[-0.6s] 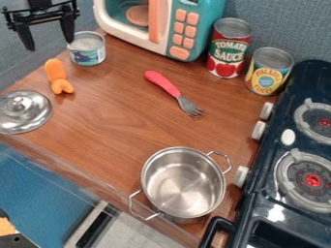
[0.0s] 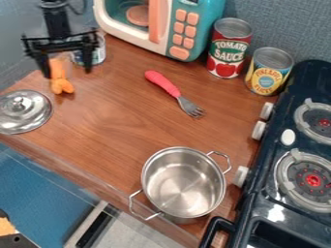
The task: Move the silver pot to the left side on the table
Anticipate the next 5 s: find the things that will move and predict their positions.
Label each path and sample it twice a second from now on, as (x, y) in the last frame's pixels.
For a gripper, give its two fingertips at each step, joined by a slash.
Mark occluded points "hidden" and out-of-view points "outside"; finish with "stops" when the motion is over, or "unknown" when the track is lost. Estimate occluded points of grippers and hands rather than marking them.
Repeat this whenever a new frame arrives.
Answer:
silver pot: (183, 185) (183, 185) (183, 185) (183, 185) (183, 185) (176, 174) (158, 140) (129, 93) (111, 87) (104, 82) (101, 81)
black robot gripper: (48, 78)/(88, 72) (82, 105)/(120, 109) (116, 132)/(153, 146) (134, 153)/(169, 173) (140, 166)/(165, 181) (137, 160)/(149, 167) (120, 132)/(128, 136) (93, 94)/(101, 95) (77, 91)/(85, 90) (69, 90)/(80, 87) (60, 88)/(85, 85)

